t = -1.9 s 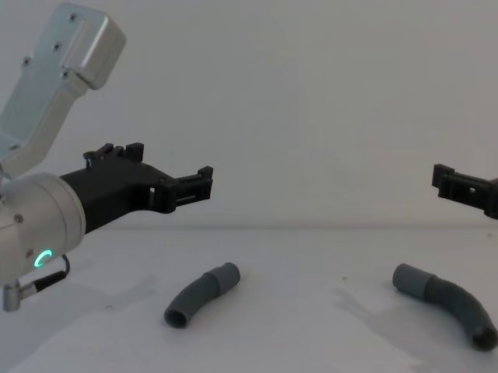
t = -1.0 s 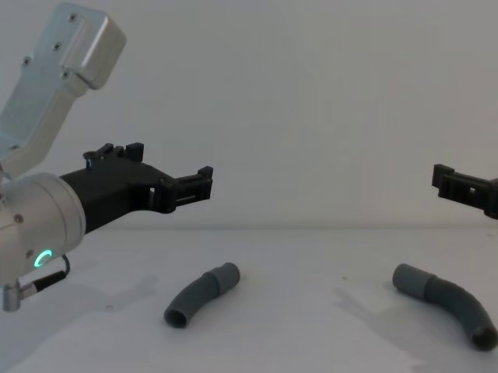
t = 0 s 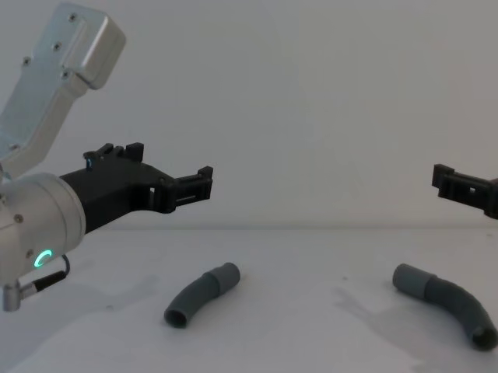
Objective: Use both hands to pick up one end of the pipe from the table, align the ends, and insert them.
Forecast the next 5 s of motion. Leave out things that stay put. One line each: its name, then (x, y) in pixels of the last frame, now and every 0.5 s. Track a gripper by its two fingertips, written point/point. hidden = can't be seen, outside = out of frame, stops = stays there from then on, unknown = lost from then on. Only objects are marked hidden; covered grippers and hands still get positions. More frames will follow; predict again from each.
left gripper: (207, 181)/(136, 154) (207, 181)/(136, 154) (209, 189)/(139, 161) (215, 216)/(148, 189) (222, 246)/(158, 220) (222, 263)/(161, 238) (225, 278)/(165, 254) (229, 285)/(171, 261) (235, 285)/(176, 263) (240, 286)/(182, 265) (244, 289)/(185, 268)

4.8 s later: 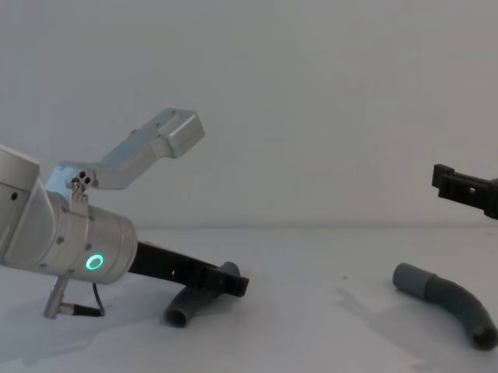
left gripper: (244, 287)/(185, 267) (244, 292)/(186, 271) (242, 295)/(188, 276) (230, 293)/(201, 283) (225, 292)/(206, 285) stops
right gripper: (439, 176)/(496, 166) (439, 176)/(496, 166) (439, 176)/(496, 166) (439, 176)/(496, 166) (439, 176)/(496, 166) (438, 181)/(496, 170) (436, 196)/(496, 187) (434, 237)/(496, 228) (422, 266)/(488, 255) (417, 280)/(480, 266) (417, 290)/(479, 275)

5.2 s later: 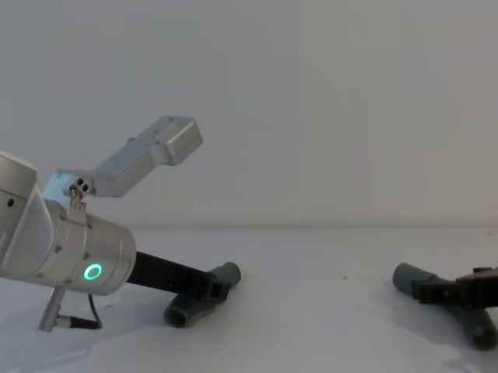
gray corrugated pipe with white connector: (205, 292) (205, 292) (205, 292) (205, 292) (205, 292) (206, 288) (207, 283) (215, 262) (234, 216) (256, 198) (255, 205)
gray corrugated pipe with gray socket: (451, 299) (451, 299) (451, 299) (450, 300) (450, 300) (448, 295) (447, 289) (445, 266) (443, 217) (445, 220) (450, 232)
left gripper: (225, 292)/(206, 285) (225, 292)/(206, 285) (225, 292)/(206, 285) (225, 292)/(206, 285) (225, 292)/(206, 285) (226, 289)/(208, 281) (228, 284)/(210, 276) (236, 264)/(219, 255) (254, 221)/(237, 210) (275, 204)/(252, 191) (271, 215)/(252, 196)
right gripper: (416, 291)/(479, 277) (417, 295)/(480, 281) (419, 304)/(482, 290) (425, 306)/(475, 293) (431, 308)/(467, 295) (434, 303)/(464, 292) (437, 296)/(462, 287) (437, 272)/(460, 265) (436, 222)/(459, 216) (446, 228)/(468, 220) (456, 246)/(475, 231)

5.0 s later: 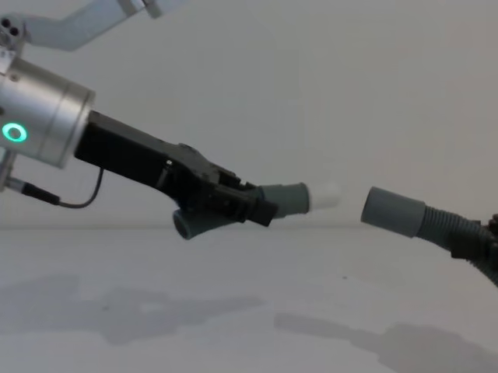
gray corrugated pipe with white connector: (255, 205) (249, 213) (242, 221) (237, 229) (234, 238) (231, 247) (235, 254) (243, 259) (246, 262) (249, 258) (252, 258)
gray corrugated pipe with gray socket: (450, 232) (449, 252) (448, 272) (447, 288) (446, 284) (445, 280) (445, 277) (446, 275) (454, 271) (458, 272) (459, 272)
left gripper: (271, 215)/(252, 196) (262, 223)/(246, 202) (254, 231)/(240, 209) (247, 239)/(235, 215) (245, 249)/(233, 224) (242, 259)/(230, 233) (245, 266)/(234, 240) (252, 270)/(241, 245) (256, 274)/(244, 248) (259, 270)/(247, 244) (262, 270)/(250, 244)
right gripper: (456, 246)/(475, 231) (456, 267)/(471, 248) (455, 288)/(467, 266) (455, 304)/(463, 279) (453, 300)/(462, 275) (451, 295)/(460, 272) (451, 293)/(461, 269) (453, 291)/(462, 268) (459, 286)/(469, 264) (464, 287)/(474, 265) (464, 287)/(474, 265)

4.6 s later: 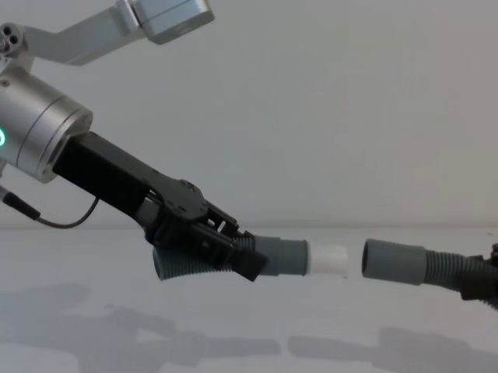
gray corrugated pipe with white connector: (250, 257) (252, 258) (255, 259) (258, 258) (261, 253) (258, 255) (250, 265) (246, 269) (247, 264) (249, 258) (250, 257)
gray corrugated pipe with gray socket: (459, 273) (458, 272) (458, 271) (457, 271) (451, 276) (444, 278) (441, 274) (439, 273) (438, 274) (438, 275) (434, 275)
left gripper: (260, 269)/(247, 243) (262, 270)/(250, 244) (265, 271)/(253, 246) (267, 270)/(256, 245) (269, 265)/(258, 241) (266, 267)/(256, 243) (257, 277)/(247, 252) (253, 280)/(242, 256) (255, 274)/(243, 251) (257, 268)/(245, 246) (258, 267)/(246, 245)
right gripper: (465, 288)/(475, 266) (464, 287)/(474, 265) (464, 286)/(473, 264) (463, 286)/(472, 264) (457, 291)/(466, 269) (451, 292)/(459, 271) (447, 288)/(456, 267) (445, 286)/(454, 266) (445, 288)/(454, 267) (444, 289)/(454, 268) (440, 288)/(449, 268)

